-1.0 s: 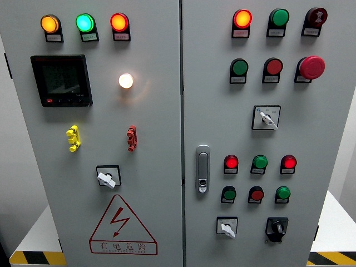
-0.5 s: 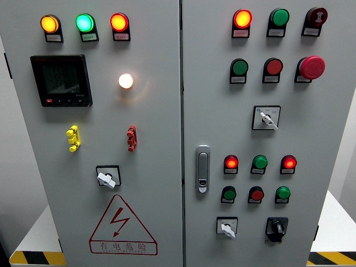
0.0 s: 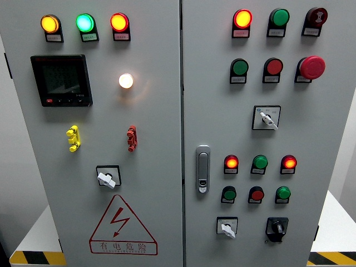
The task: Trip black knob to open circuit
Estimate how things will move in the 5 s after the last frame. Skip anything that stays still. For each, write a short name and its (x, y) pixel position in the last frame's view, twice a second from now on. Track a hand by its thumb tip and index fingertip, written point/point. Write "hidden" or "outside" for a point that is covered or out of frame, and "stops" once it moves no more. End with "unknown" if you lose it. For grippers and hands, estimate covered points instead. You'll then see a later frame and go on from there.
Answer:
right robot hand: outside outside outside outside outside outside (299, 266)/(300, 251) (293, 266)/(294, 241) (289, 262)/(291, 238) (280, 259)/(282, 236) (276, 260)/(280, 237)

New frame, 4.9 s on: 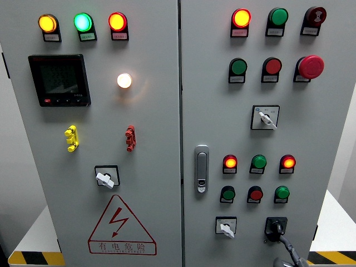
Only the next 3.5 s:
right robot hand: (276, 260)/(280, 237) (273, 261)/(278, 238) (271, 261)/(276, 239) (270, 261)/(275, 239) (274, 261)/(278, 240) (281, 266)/(285, 244) (288, 266)/(291, 255) (292, 266)/(295, 259)

